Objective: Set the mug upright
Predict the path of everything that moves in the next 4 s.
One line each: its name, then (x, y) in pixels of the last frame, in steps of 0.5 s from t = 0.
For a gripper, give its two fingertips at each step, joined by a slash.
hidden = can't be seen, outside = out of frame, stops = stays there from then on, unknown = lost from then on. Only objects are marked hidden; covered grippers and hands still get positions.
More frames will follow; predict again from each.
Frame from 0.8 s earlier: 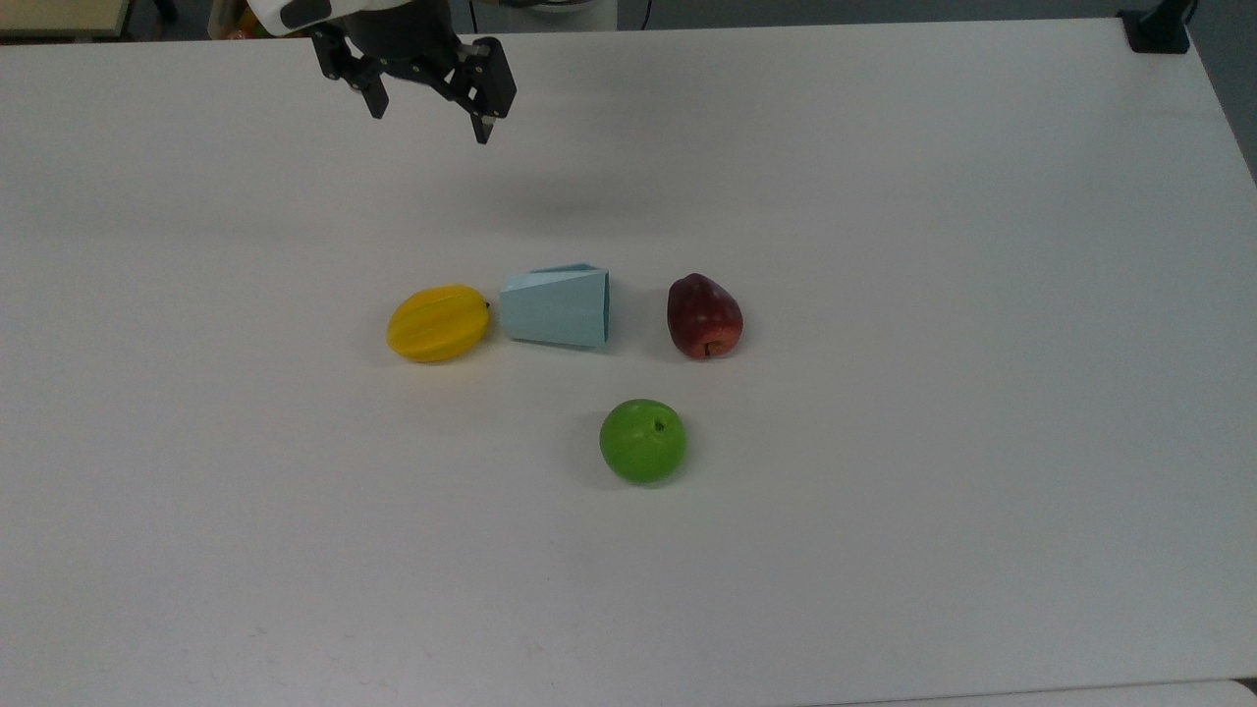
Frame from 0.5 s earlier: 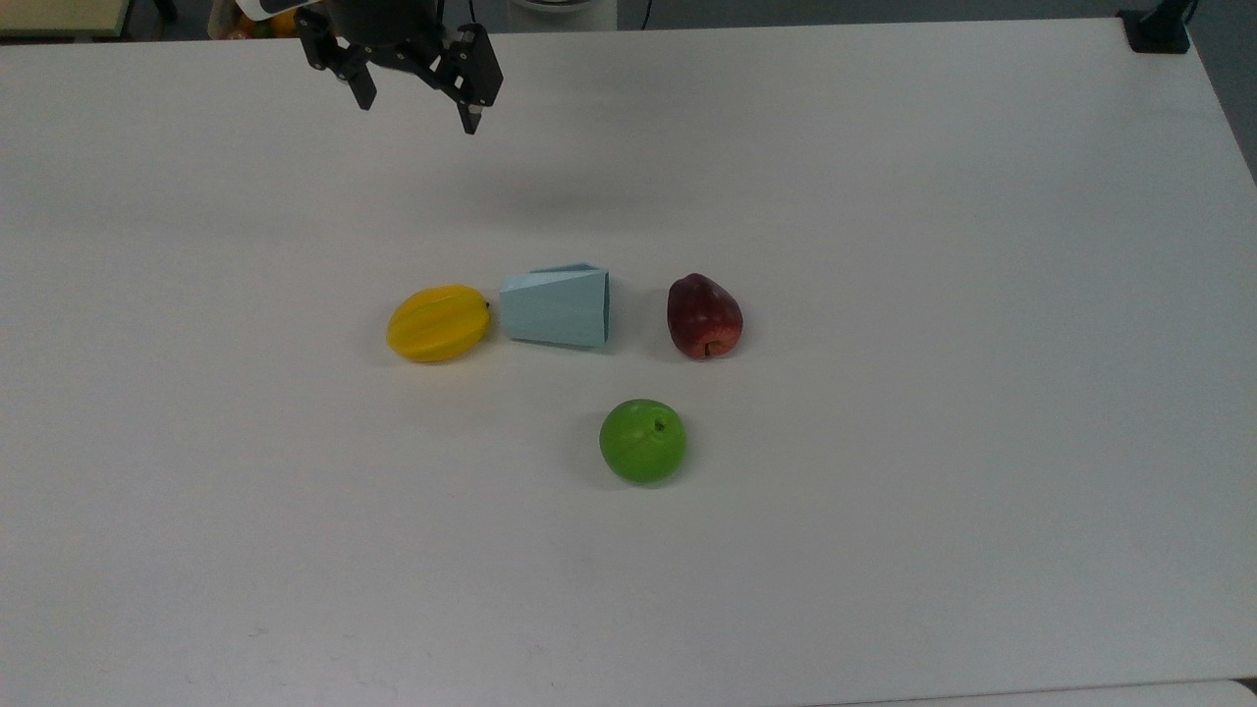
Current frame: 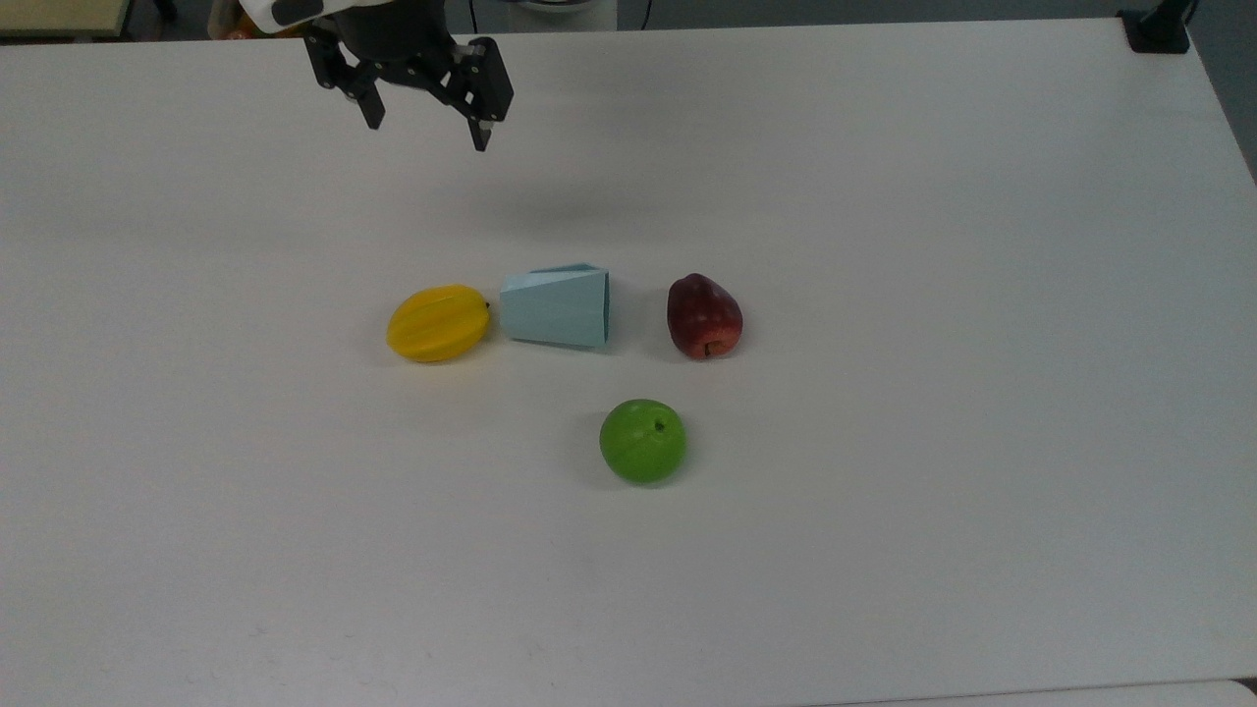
light blue faceted mug: (558, 306) (558, 306) (558, 306) (556, 306) (549, 305) (572, 303) (599, 308) (596, 308) (558, 286)
gripper: (384, 127)/(480, 146) (472, 226)/(566, 240) (516, 252)/(603, 264) (540, 274)/(615, 285) (539, 290)/(570, 295) (552, 287)/(572, 291) (572, 294)/(594, 299) (525, 285)/(582, 296) (468, 254)/(541, 267)

